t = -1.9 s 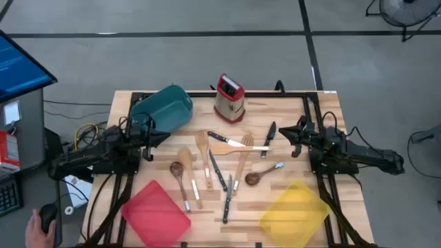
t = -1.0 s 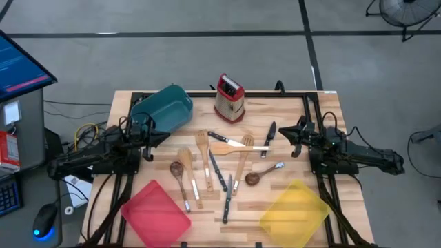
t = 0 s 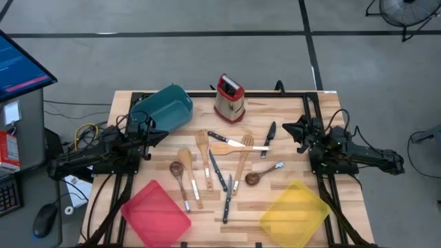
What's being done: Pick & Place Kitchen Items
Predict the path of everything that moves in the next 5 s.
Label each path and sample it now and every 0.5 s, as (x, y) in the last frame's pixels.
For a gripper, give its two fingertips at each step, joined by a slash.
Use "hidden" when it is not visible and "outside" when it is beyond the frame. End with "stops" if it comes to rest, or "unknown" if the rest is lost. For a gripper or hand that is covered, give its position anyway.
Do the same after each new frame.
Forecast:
dark wooden spoon: (181, 185) (181, 185) (181, 185) (181, 185) (181, 185) (181, 185) (181, 185) (181, 185) (181, 185) (184, 181) (186, 172)
robot's left gripper: (168, 133)/(168, 133) (152, 120)/(152, 120) (174, 124)/(171, 131) (196, 161)/(191, 169) (191, 176)/(184, 184) (186, 181)/(179, 188) (185, 183)/(177, 188) (184, 184)/(176, 189) (182, 185)/(179, 187) (181, 185)/(181, 185) (187, 175)/(186, 175)

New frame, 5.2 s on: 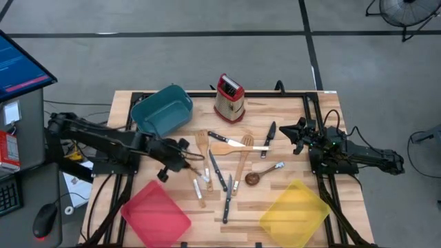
dark wooden spoon: (187, 167) (179, 141) (146, 122) (143, 109) (160, 94) (167, 98) (165, 103) (163, 109) (164, 115) (165, 118) (166, 120)
robot's left gripper: (189, 166)/(188, 166) (184, 142)/(184, 143) (138, 133)/(138, 134) (159, 100)/(160, 100) (166, 89)/(167, 89) (168, 98)/(168, 99) (170, 102)/(170, 103) (164, 109)/(165, 110) (165, 115)/(165, 116) stops

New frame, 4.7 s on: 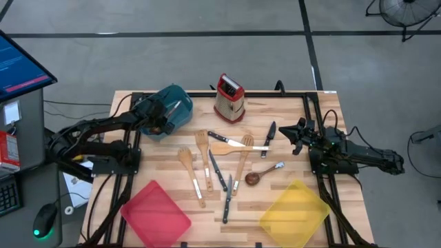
flat wooden spatula: (238, 149) (238, 149) (238, 149) (238, 149) (238, 149) (238, 149) (238, 149) (238, 149) (238, 149) (236, 145) (236, 138)
robot's left gripper: (166, 118)/(167, 118) (165, 118)/(167, 119) (173, 114)/(177, 117) (186, 129)/(186, 135) (201, 146)/(199, 153) (205, 144)/(203, 151) (170, 127)/(168, 135) (161, 127)/(158, 136) stops
robot's right gripper: (278, 129)/(279, 127) (278, 129)/(279, 127) (278, 129)/(279, 127) (278, 129)/(279, 127) (278, 129)/(279, 128) (281, 124)/(281, 123) (260, 129)/(263, 123) (250, 148)/(253, 139) (253, 155)/(255, 146) (254, 152)/(255, 149) (248, 143)/(249, 139)

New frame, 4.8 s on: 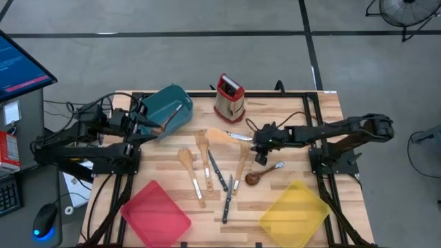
flat wooden spatula: (234, 141) (239, 134) (244, 127) (243, 123) (234, 124) (225, 124) (213, 124) (209, 123) (209, 121) (208, 117) (195, 118)
robot's left gripper: (161, 127)/(159, 136) (161, 127)/(159, 136) (161, 127)/(159, 136) (175, 126)/(175, 133) (203, 114)/(203, 129) (215, 116)/(213, 132) (221, 120)/(219, 135) (222, 121)/(219, 135) (220, 126)/(220, 130) (220, 126)/(220, 129) (201, 126)/(201, 129)
robot's right gripper: (250, 148)/(251, 145) (260, 135)/(259, 129) (278, 136)/(277, 130) (252, 139)/(252, 133) (239, 132)/(238, 126) (231, 132)/(230, 126) (222, 133)/(222, 127) (218, 133)/(217, 128) (218, 133)/(217, 128) (218, 135)/(217, 127) (234, 133)/(232, 119)

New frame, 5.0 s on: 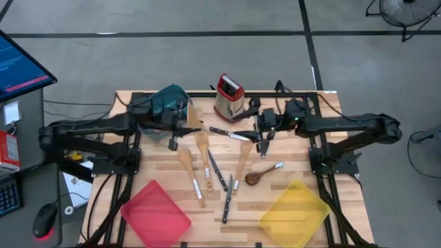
flat wooden spatula: (195, 118) (178, 141) (161, 165) (144, 188) (141, 191) (142, 199) (150, 207) (155, 209) (158, 210) stops
robot's left gripper: (201, 126)/(201, 129) (179, 155)/(178, 158) (156, 166)/(154, 169) (136, 183)/(134, 187) (132, 185)/(131, 188) (131, 192)/(129, 195) (137, 199)/(135, 202) (147, 201)/(145, 203) (149, 202)/(146, 205) (148, 198)/(144, 204) (150, 186)/(146, 196)

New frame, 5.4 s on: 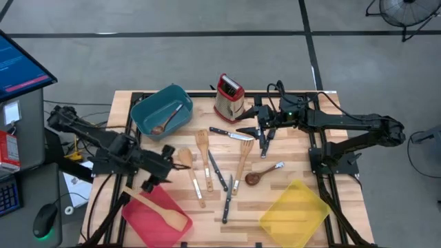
light wooden spoon: (192, 175) (192, 175) (192, 175) (192, 175) (193, 173) (193, 172) (187, 155) (178, 134) hidden hidden hidden
robot's left gripper: (179, 170)/(173, 180) (196, 164)/(190, 173) (197, 173)/(190, 181) (197, 179)/(189, 185) (197, 179)/(192, 183) (196, 178)/(194, 180) (202, 166)/(200, 168) (197, 134)/(196, 138) (186, 126)/(186, 130) (185, 124)/(184, 128) (194, 115)/(194, 119)
robot's right gripper: (235, 130)/(235, 118) (235, 130)/(235, 118) (236, 130)/(235, 119) (236, 130)/(235, 119) (236, 131)/(235, 120) (236, 131)/(235, 120) (236, 130)/(235, 119) (235, 129)/(235, 118) (235, 126)/(235, 115) (235, 126)/(235, 115) (235, 118)/(236, 106)

